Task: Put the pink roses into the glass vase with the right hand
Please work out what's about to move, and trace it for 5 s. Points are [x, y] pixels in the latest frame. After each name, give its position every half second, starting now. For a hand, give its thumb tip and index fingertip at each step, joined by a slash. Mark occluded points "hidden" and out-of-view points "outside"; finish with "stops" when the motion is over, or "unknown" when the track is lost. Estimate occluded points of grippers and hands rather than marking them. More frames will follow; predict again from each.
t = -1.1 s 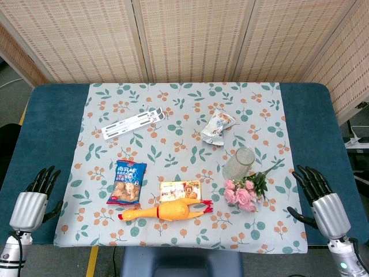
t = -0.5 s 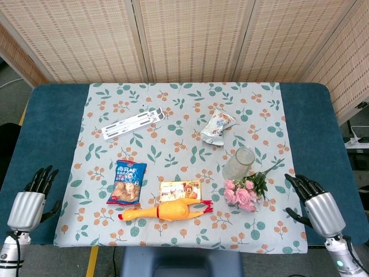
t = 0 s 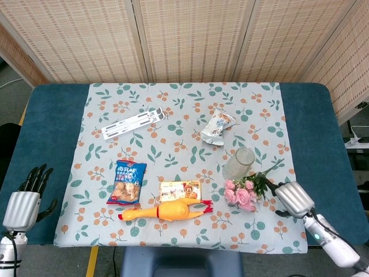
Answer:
pink rose bouquet: [247, 189] [247, 190] [252, 193] [259, 196] [257, 205] [253, 211] [252, 193] [260, 165] [265, 163] [262, 171] [270, 180]
right robot hand: [276, 212]/[259, 179] [260, 205]/[245, 178] [263, 203]/[248, 182] [268, 202]/[256, 185] [268, 209]/[257, 190] [269, 213]/[255, 190] [268, 194]/[254, 172] [277, 175]/[266, 153] [279, 173]/[268, 153] [278, 180]/[267, 159] [285, 189]/[274, 167]

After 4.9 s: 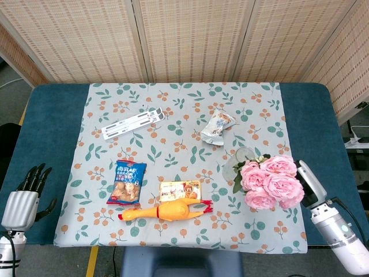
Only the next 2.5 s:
pink rose bouquet: [269, 181] [271, 174] [266, 163] [262, 154] stops
right robot hand: [285, 189]/[274, 167] [285, 185]/[275, 164] [278, 176]/[270, 156] [270, 174]/[269, 150] [267, 178]/[273, 146] [278, 196]/[285, 154]

